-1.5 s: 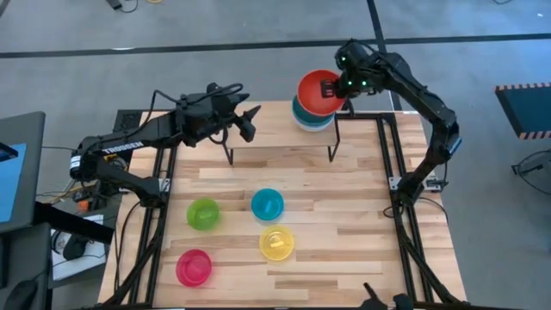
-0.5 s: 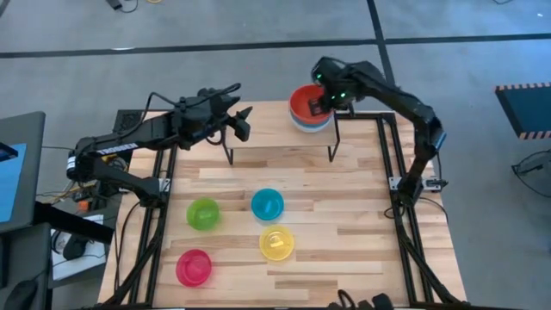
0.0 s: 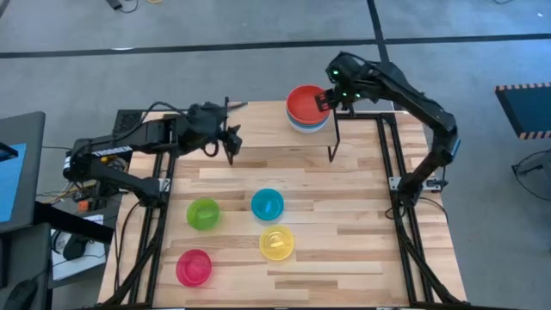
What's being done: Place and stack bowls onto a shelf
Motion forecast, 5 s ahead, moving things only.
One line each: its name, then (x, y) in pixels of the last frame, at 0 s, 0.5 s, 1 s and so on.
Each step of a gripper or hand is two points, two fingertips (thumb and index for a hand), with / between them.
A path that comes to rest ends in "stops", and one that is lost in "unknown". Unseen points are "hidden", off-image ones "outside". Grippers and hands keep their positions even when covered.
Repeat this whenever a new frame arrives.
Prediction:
small blue bowl: (267, 205) (267, 205) (267, 206) (266, 200) (260, 169) (255, 139) (250, 115) stops
small yellow bowl: (276, 243) (276, 243) (276, 243) (276, 243) (276, 243) (276, 243) (277, 243) (280, 243) (284, 244) (284, 237) (285, 224)
robot's left gripper: (229, 117)/(240, 125) (245, 169)/(254, 176) (257, 193)/(264, 199) (258, 199)/(258, 199) (254, 150)/(254, 150) (239, 105)/(239, 105) (237, 105)/(241, 107) (235, 114)/(242, 119) (243, 179)/(251, 184) (270, 211)/(275, 218) (276, 211)/(278, 213)
robot's right gripper: (325, 102)/(336, 99) (318, 139)/(328, 131) (334, 170)/(342, 161) (340, 183)/(348, 176) (337, 189)/(344, 183) (316, 204)/(322, 200) (305, 211)/(311, 206) (292, 233)/(296, 227) (288, 238)/(291, 233) (287, 226)/(288, 226) (289, 213)/(290, 212)

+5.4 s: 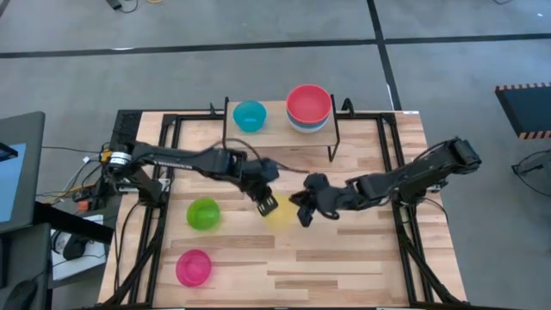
small yellow bowl: (281, 212) (256, 134) (250, 116) (248, 113) (247, 109) stops
robot's left gripper: (272, 196)/(272, 196) (250, 118)/(250, 118) (239, 88)/(239, 88) (240, 96)/(240, 96) (232, 95)/(238, 98) (221, 87)/(228, 92) (222, 140)/(229, 144) (222, 183)/(227, 190) (193, 188)/(199, 195) (180, 187)/(185, 195) (179, 188)/(183, 196)
robot's right gripper: (289, 201)/(291, 198) (294, 157)/(299, 154) (295, 155)/(299, 153) (295, 156)/(300, 154) (293, 160)/(298, 158) (290, 164)/(293, 161) (283, 183)/(285, 179) (276, 195)/(277, 189) (244, 203)/(247, 199) (220, 203)/(226, 199) (217, 212)/(224, 207)

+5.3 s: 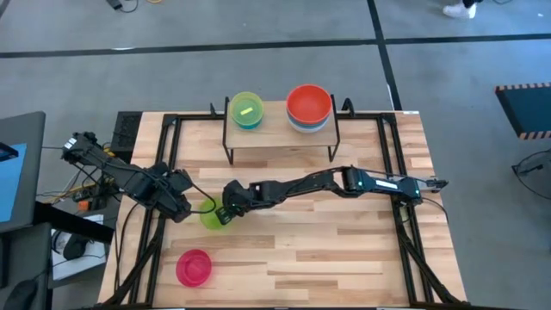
small green bowl: (215, 214) (224, 210) (231, 206) (234, 200) (233, 188) (239, 145) (244, 101) (247, 107) (247, 109) stops
robot's left gripper: (180, 188)/(185, 196) (205, 191)/(209, 199) (215, 181)/(219, 189) (223, 184)/(226, 191) (227, 180)/(227, 180) (227, 108)/(227, 108) (232, 91)/(232, 91) (236, 95)/(239, 97) (234, 87)/(240, 89) (234, 94)/(240, 96) (229, 100)/(235, 104)
robot's right gripper: (223, 211)/(226, 209) (234, 198)/(234, 198) (249, 183)/(249, 183) (246, 185)/(247, 184) (244, 185)/(248, 180) (262, 167)/(271, 159) (273, 169)/(282, 160) (276, 162)/(285, 153) (280, 160)/(288, 150) (280, 165)/(288, 156) (276, 172)/(284, 163)

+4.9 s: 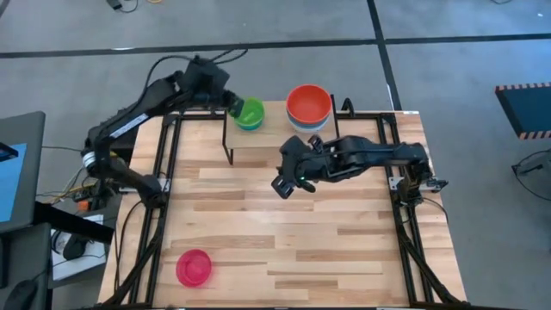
small pink bowl: (194, 268) (194, 268) (194, 268) (194, 268) (194, 268) (194, 268) (194, 268) (194, 268) (195, 266) (209, 241) (232, 173)
robot's left gripper: (232, 93)/(238, 96) (217, 145)/(221, 151) (200, 173)/(202, 179) (201, 190)/(202, 197) (200, 192)/(201, 199) (194, 198)/(195, 204) (190, 220)/(190, 226) (192, 239)/(192, 246) (197, 249)/(197, 254) (208, 239)/(208, 239) (228, 149)/(228, 149)
robot's right gripper: (279, 168)/(287, 159) (246, 193)/(253, 186) (230, 217)/(236, 213) (219, 235)/(226, 232) (218, 243)/(224, 238) (215, 247)/(221, 243) (218, 237)/(225, 233) (234, 238)/(240, 235) (260, 220)/(266, 215) (288, 193)/(295, 189) (314, 165)/(317, 162)

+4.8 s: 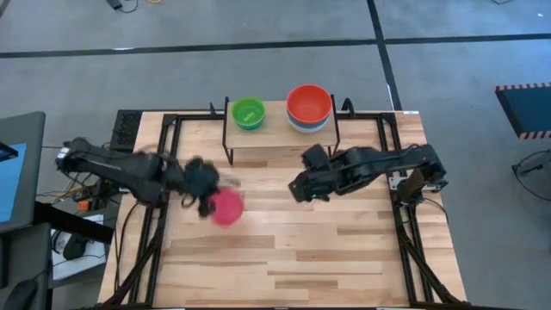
small pink bowl: (226, 207) (241, 123) (250, 104) (249, 110) stops
robot's left gripper: (221, 194)/(221, 194) (228, 103)/(228, 103) (239, 100)/(239, 100) (233, 103)/(236, 104) (232, 84)/(239, 90) (227, 131)/(226, 137) (207, 163)/(207, 163) (210, 169)/(210, 169) (208, 170)/(208, 170) (211, 167)/(211, 167) (214, 168)/(214, 168)
robot's right gripper: (305, 174)/(310, 171) (322, 152)/(322, 152) (328, 135)/(329, 135) (335, 117)/(336, 117) (333, 129)/(333, 129) (348, 148)/(348, 147) (351, 167)/(351, 166) (340, 166)/(340, 166) (349, 174)/(349, 174) (352, 177)/(352, 177) (351, 179)/(351, 179)

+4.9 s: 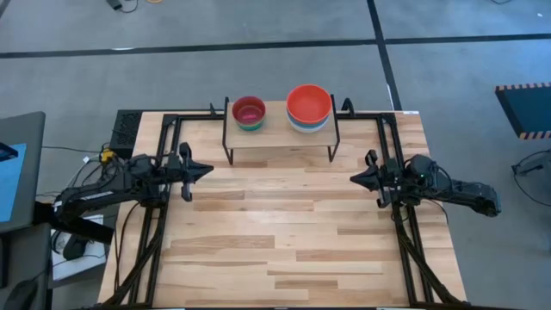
human hand: outside outside outside outside outside outside outside outside (2, 282)/(15, 281) (1, 300)/(15, 287) (1, 301)/(15, 288)
robot's left gripper: (214, 168)/(214, 168) (216, 169)/(216, 169) (219, 178)/(219, 178) stops

